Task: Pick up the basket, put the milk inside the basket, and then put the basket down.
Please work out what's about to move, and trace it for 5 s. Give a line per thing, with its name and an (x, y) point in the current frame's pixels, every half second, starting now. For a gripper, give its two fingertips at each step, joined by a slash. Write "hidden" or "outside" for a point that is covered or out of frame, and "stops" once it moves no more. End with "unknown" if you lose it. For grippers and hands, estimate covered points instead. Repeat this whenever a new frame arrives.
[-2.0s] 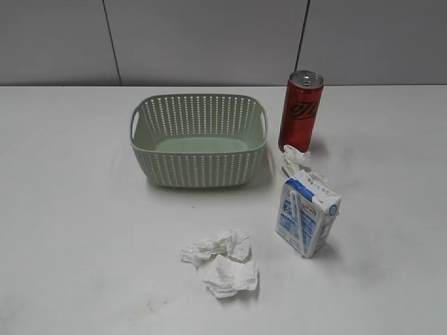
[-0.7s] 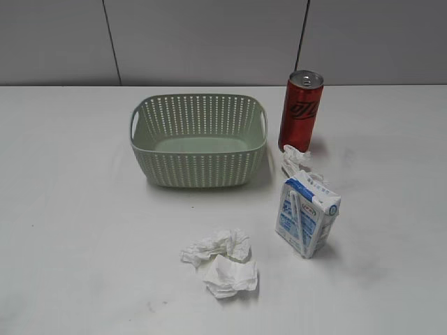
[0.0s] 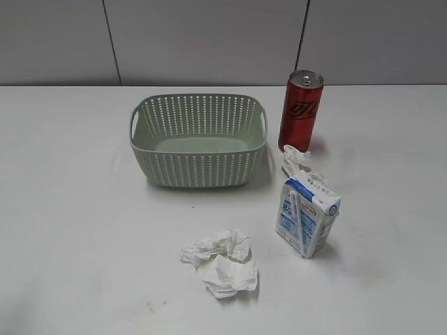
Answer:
green perforated plastic basket: (199, 140) (199, 140) (199, 140) (199, 140) (199, 140) (198, 141) (193, 134) (185, 75) (163, 77) (153, 88) (152, 92)
robot's left gripper: outside outside (13, 27)/(54, 31) (99, 80)/(132, 81) (123, 139)/(152, 137) (136, 144)/(154, 143) (144, 141)/(144, 141) (124, 87)/(124, 87) (104, 83)/(104, 83) (85, 86)/(85, 86) (88, 92)/(88, 92)
robot's right gripper: outside outside outside outside outside outside outside outside outside outside (376, 159)/(407, 133)

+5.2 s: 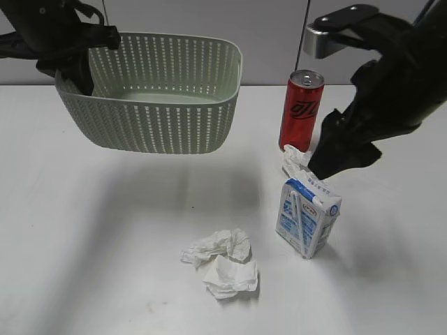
green perforated plastic basket: (152, 92) (152, 92) (152, 92) (154, 87) (173, 121) (192, 134) (194, 129) (190, 134) (183, 137) (184, 136) (186, 132)
blue and white milk carton: (308, 214) (308, 214) (309, 214) (315, 203) (301, 89) (257, 74) (242, 121) (233, 136) (224, 134) (227, 128) (230, 122)
robot's left gripper: (88, 92)/(88, 92) (88, 92)/(88, 92) (88, 91)/(88, 91) (91, 88)/(91, 88) (111, 115)/(111, 115) (138, 125)/(138, 125) (135, 124)/(135, 124) (131, 127)/(131, 127) (126, 132)/(126, 132) (127, 137)/(127, 137) (128, 132)/(128, 132)
robot's right gripper: (325, 167)/(353, 143) (296, 207)/(321, 186) (293, 215)/(313, 199) (299, 203)/(312, 195) (302, 41)/(321, 34) (225, 73)/(243, 66) (221, 115)/(239, 111) (207, 120)/(244, 113) (228, 46)/(269, 41) (358, 31)/(399, 30) outside

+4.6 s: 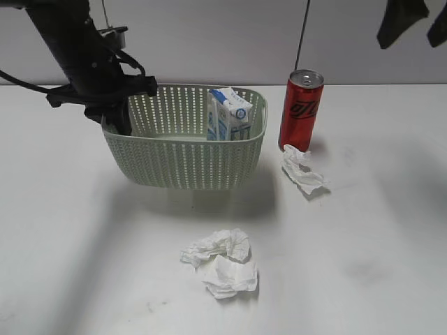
green perforated plastic basket: (186, 135) (186, 130) (186, 120) (190, 118) (198, 132) (203, 145) stops
blue and white milk carton: (229, 127) (230, 120) (228, 111) (229, 109) (235, 125) (239, 140) stops
robot's left gripper: (128, 135)/(128, 135) (128, 132)/(128, 132) (133, 123)/(133, 123) (124, 114)/(124, 114) (146, 139)/(146, 139) (137, 149)/(162, 145) (35, 62)/(78, 58) outside outside outside outside
robot's right gripper: (386, 43)/(428, 42) outside outside outside stops

